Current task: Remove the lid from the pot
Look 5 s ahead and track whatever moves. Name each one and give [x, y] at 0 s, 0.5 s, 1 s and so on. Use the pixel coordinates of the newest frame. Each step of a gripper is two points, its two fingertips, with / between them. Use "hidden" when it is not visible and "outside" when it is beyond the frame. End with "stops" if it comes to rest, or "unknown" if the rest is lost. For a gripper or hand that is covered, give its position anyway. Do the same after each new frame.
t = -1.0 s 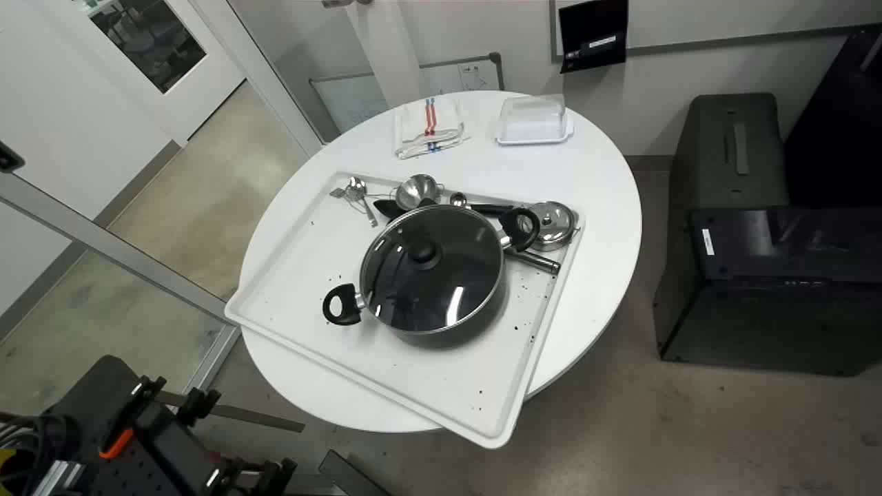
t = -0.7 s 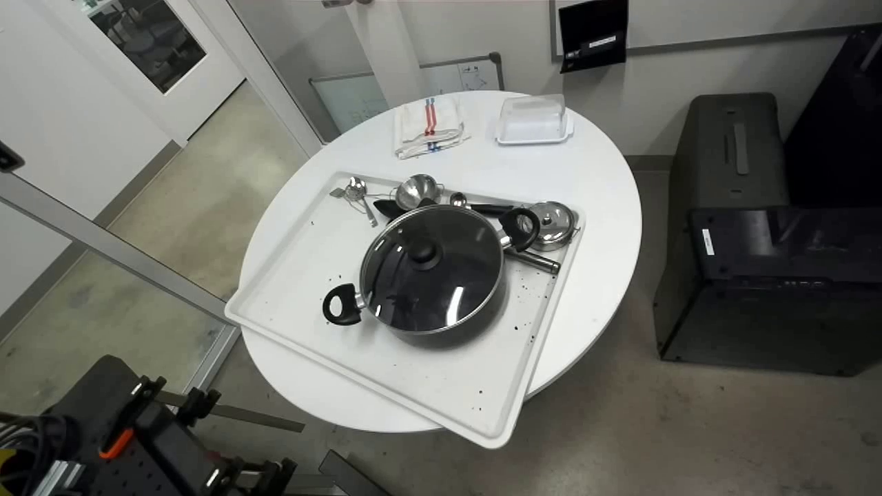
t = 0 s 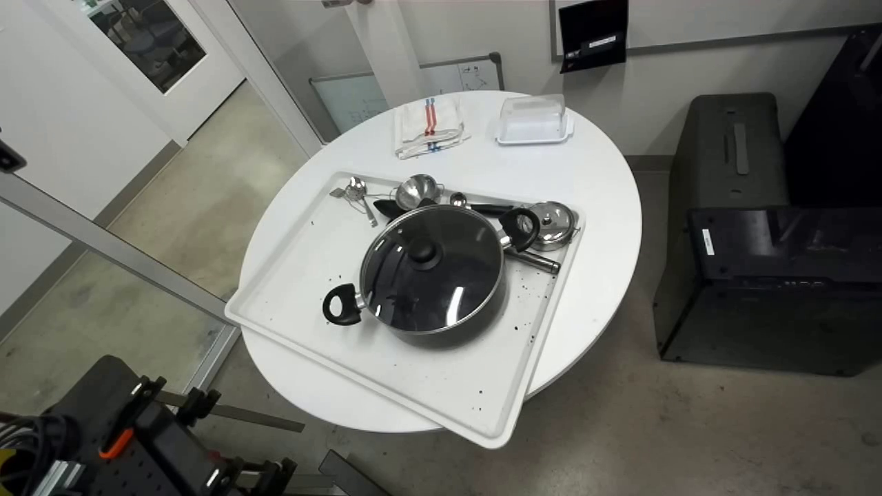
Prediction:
gripper: [21, 165]/outside [91, 165]/[74, 132] [211, 162]/[200, 128] [309, 176]/[305, 136] [368, 205]/[371, 162] [398, 241]/[405, 198] [409, 264]/[416, 223] [417, 271]/[424, 232] [424, 272]/[431, 237] [430, 264]/[434, 243] [428, 263]/[432, 242]

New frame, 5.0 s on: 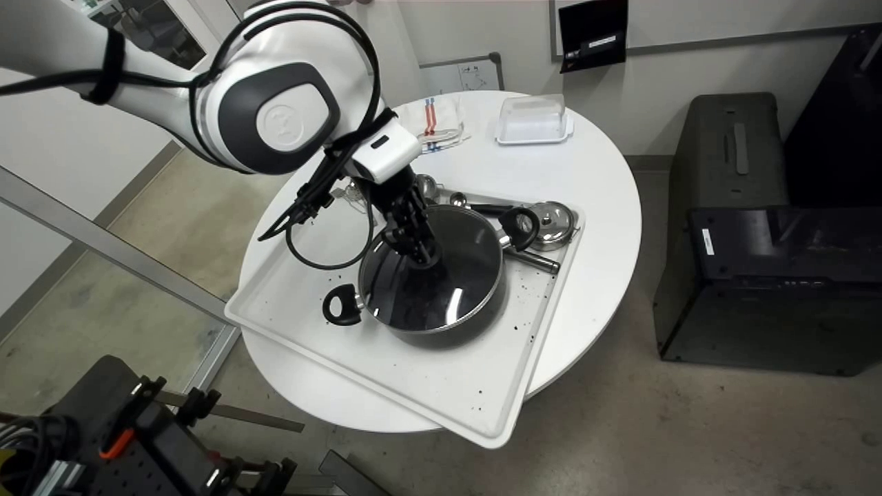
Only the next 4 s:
glass lid with black knob: [430, 267] [415, 256] [383, 247] [352, 245] [320, 244] [309, 253] [313, 267] [317, 278] [319, 284]
gripper: [428, 263]/[432, 242] [413, 250]/[416, 229] [382, 238]/[384, 218] [343, 230]/[341, 216] [310, 226]/[306, 216] [300, 239]/[294, 230] [308, 257]/[301, 248] [317, 268]/[308, 259] [320, 277]/[311, 267]

